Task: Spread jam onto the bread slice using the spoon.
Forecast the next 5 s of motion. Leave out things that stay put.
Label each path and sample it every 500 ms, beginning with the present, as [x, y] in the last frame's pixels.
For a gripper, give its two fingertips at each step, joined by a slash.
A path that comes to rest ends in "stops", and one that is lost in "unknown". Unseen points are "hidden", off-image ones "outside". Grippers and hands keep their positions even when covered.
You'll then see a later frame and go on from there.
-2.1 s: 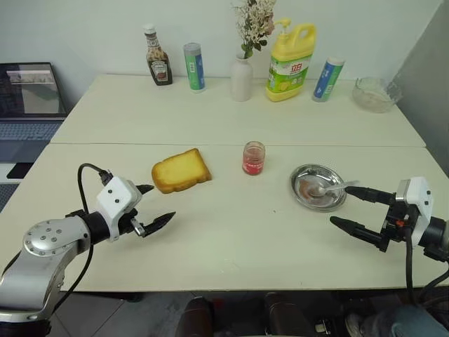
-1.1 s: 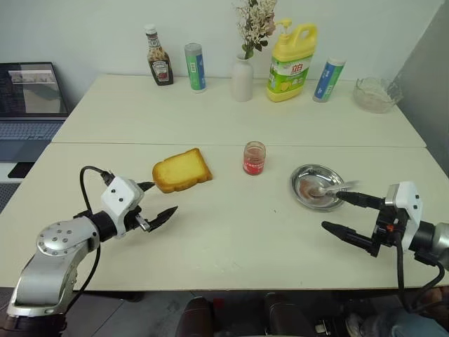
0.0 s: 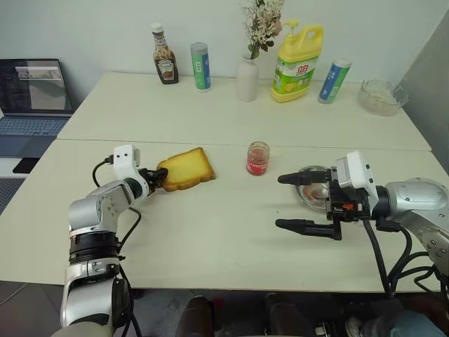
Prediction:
toasted bread slice: [185, 169] [189, 176] [214, 201] [241, 219] stops
small metal spoon: [331, 188] [331, 188] [331, 188] [331, 188] [331, 188] [331, 188] [331, 188] [331, 188] [331, 188] [332, 187] [330, 172]
left gripper: [164, 178]/[168, 170] [166, 190]/[169, 178] [190, 199]/[196, 191] [219, 200]/[228, 197] [212, 183]/[223, 193] [210, 170]/[222, 196] [238, 178]/[240, 216] [256, 182]/[255, 222] [265, 183]/[264, 223] [263, 181]/[263, 221] [251, 174]/[255, 211]
right gripper: [277, 179]/[275, 222] [282, 185]/[279, 227] [298, 201]/[295, 242] [310, 223]/[307, 265] [317, 213]/[310, 253] [335, 203]/[322, 236] [366, 194]/[348, 201] [354, 189]/[351, 180] [349, 183]/[345, 169] [347, 180]/[342, 168] [348, 162]/[345, 152]

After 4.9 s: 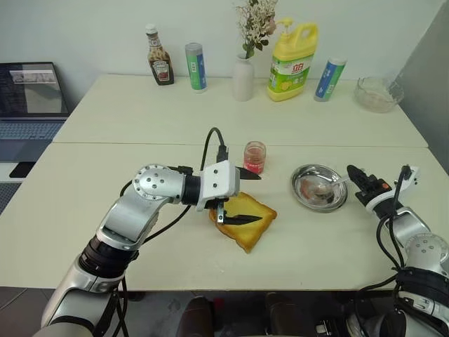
small metal spoon: [334, 183] [316, 126] [258, 135] [255, 144] [251, 154] [253, 152] [256, 150] [258, 150] [255, 149] [255, 140] [258, 139]
left gripper: [262, 178]/[263, 218] [207, 156]/[224, 184] [195, 159]/[217, 183] [200, 157]/[222, 181] [206, 155]/[227, 179] [203, 159]/[224, 182] [202, 161]/[224, 183] stops
right gripper: [351, 175]/[348, 166] [335, 109]/[332, 98] [256, 121]/[253, 114] [250, 132]/[246, 128] [244, 143]/[241, 142] [249, 142]/[245, 140] [255, 141]/[251, 136] [262, 139]/[258, 133] [260, 137]/[256, 130] [265, 128]/[260, 119] [269, 128]/[266, 119]

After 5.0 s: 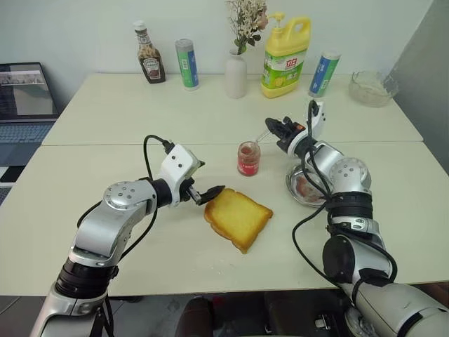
small metal spoon: [258, 139] [260, 136] [260, 131] [244, 161] [235, 193] [236, 183] [257, 194] [246, 207] [239, 196] [243, 194] [240, 200]
left gripper: [205, 163]/[225, 185] [207, 161]/[227, 184] [209, 158]/[228, 183] [187, 188]/[202, 218] [191, 207]/[202, 242] [198, 209]/[208, 244] [200, 205]/[210, 241] [198, 206]/[208, 241] [191, 205]/[201, 239] [189, 203]/[200, 237] [192, 201]/[202, 235]
right gripper: [269, 128]/[266, 119] [275, 122]/[272, 113] [279, 117]/[275, 107] [256, 141]/[251, 133] [235, 174]/[230, 169] [233, 170]/[227, 164] [269, 177]/[265, 168] [256, 192]/[251, 183] [250, 182]/[246, 173] [253, 177]/[248, 168] [250, 183]/[245, 176]

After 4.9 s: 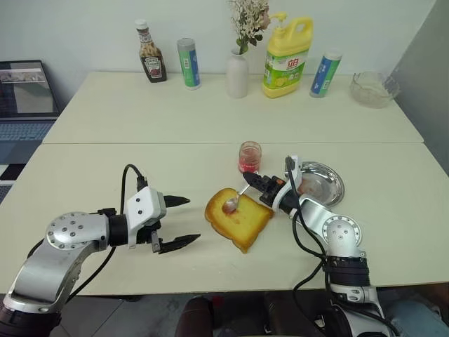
small metal spoon: [238, 197] [250, 211] [250, 199] [255, 203] [246, 183] [235, 186] [236, 198] [243, 200] [253, 196] [262, 191] [297, 184]
left gripper: [191, 200]/[201, 234] [196, 204]/[205, 238] [196, 216]/[203, 252] [192, 219]/[199, 256] [184, 211]/[194, 246] [179, 207]/[190, 241] [177, 206]/[189, 239] [183, 203]/[194, 238] [198, 197]/[207, 235] [212, 191]/[219, 232] [233, 185]/[238, 226]
right gripper: [248, 181]/[243, 173] [259, 192]/[253, 184] [261, 184]/[256, 176] [265, 187]/[260, 178] [256, 167]/[252, 158] [243, 170]/[238, 161] [243, 179]/[238, 172] [251, 183]/[246, 175] [262, 178]/[257, 169] [272, 173]/[267, 164] [311, 170]/[308, 160]

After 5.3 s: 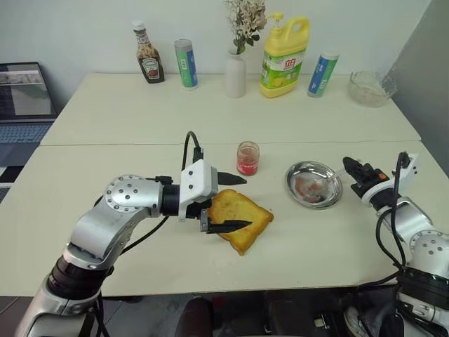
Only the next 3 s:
small metal spoon: [328, 179] [330, 182] [333, 184] [335, 181] [330, 182] [319, 189] [319, 188]
left gripper: [247, 182]/[253, 223] [251, 183]/[256, 223] [251, 183]/[257, 223] [250, 182]/[257, 221] [250, 182]/[257, 221] [242, 181]/[249, 219] [191, 182]/[203, 213]
right gripper: [347, 168]/[344, 158] [342, 173]/[336, 163] [343, 174]/[330, 167] [351, 167]/[326, 169] [349, 163]/[320, 175] [352, 159]/[324, 173] [342, 178]/[320, 203]

